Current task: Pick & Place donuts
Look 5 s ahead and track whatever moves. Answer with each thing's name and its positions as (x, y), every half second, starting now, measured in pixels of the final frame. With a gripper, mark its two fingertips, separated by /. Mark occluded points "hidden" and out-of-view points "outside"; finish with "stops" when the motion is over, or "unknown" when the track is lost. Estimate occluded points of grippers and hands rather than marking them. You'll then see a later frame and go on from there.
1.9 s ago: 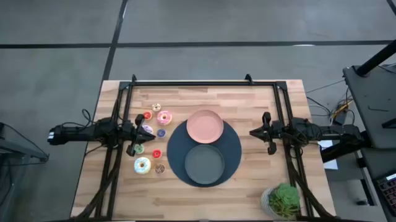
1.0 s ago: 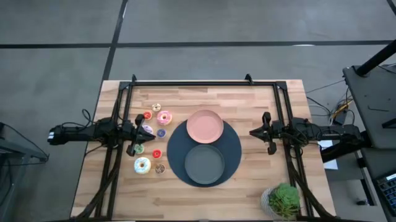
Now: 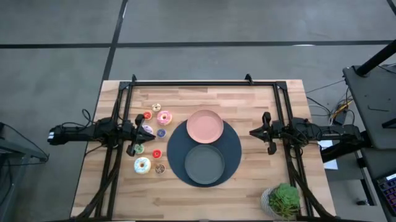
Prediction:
left gripper: (155, 136)/(155, 138) (155, 136)/(155, 138) (155, 136)/(155, 138) (155, 136)/(155, 138) (148, 132)/(148, 133) (133, 125)/(133, 126) (119, 120)/(118, 121) (100, 112)/(99, 113) (101, 103)/(100, 105) (116, 95)/(115, 98) (131, 87)/(131, 91)

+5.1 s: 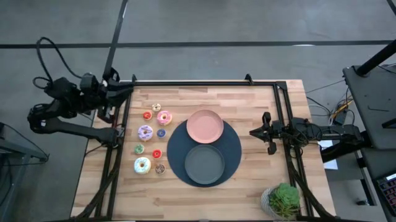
left gripper: (134, 85)/(134, 90) (145, 85)/(144, 95) (160, 90)/(160, 102) (168, 90)/(170, 101) (171, 85)/(173, 96) (173, 80)/(176, 90) (170, 79)/(175, 88) (165, 83)/(171, 91) (160, 89)/(169, 95) (158, 96)/(168, 100) (155, 99)/(166, 100)

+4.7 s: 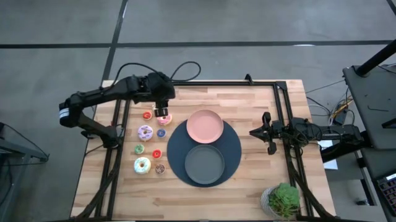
left gripper: (157, 100)/(168, 102) (154, 99)/(164, 99) (151, 98)/(161, 96) (150, 99)/(160, 95) (149, 102)/(160, 98) (149, 104)/(160, 101) (151, 106)/(161, 102) (152, 106)/(162, 102) (152, 107)/(162, 103) stops

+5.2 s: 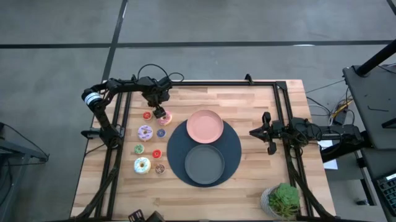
left gripper: (152, 109)/(161, 105) (153, 109)/(160, 106) (153, 109)/(160, 106) (154, 106)/(161, 103) (159, 103)/(166, 100) (171, 102)/(178, 100) (183, 105)/(191, 104) (192, 111)/(199, 110) (196, 115)/(203, 114) stops

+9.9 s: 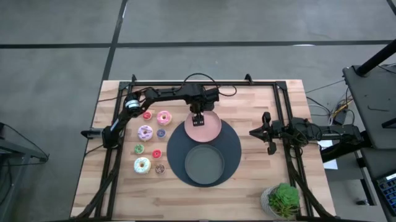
left gripper: (192, 115)/(204, 113) (196, 109)/(207, 108) (195, 111)/(207, 110) (191, 113)/(203, 112) (179, 115)/(190, 113) (163, 116)/(174, 112) (152, 117)/(162, 112) (146, 116)/(155, 110) (144, 114)/(152, 107) stops

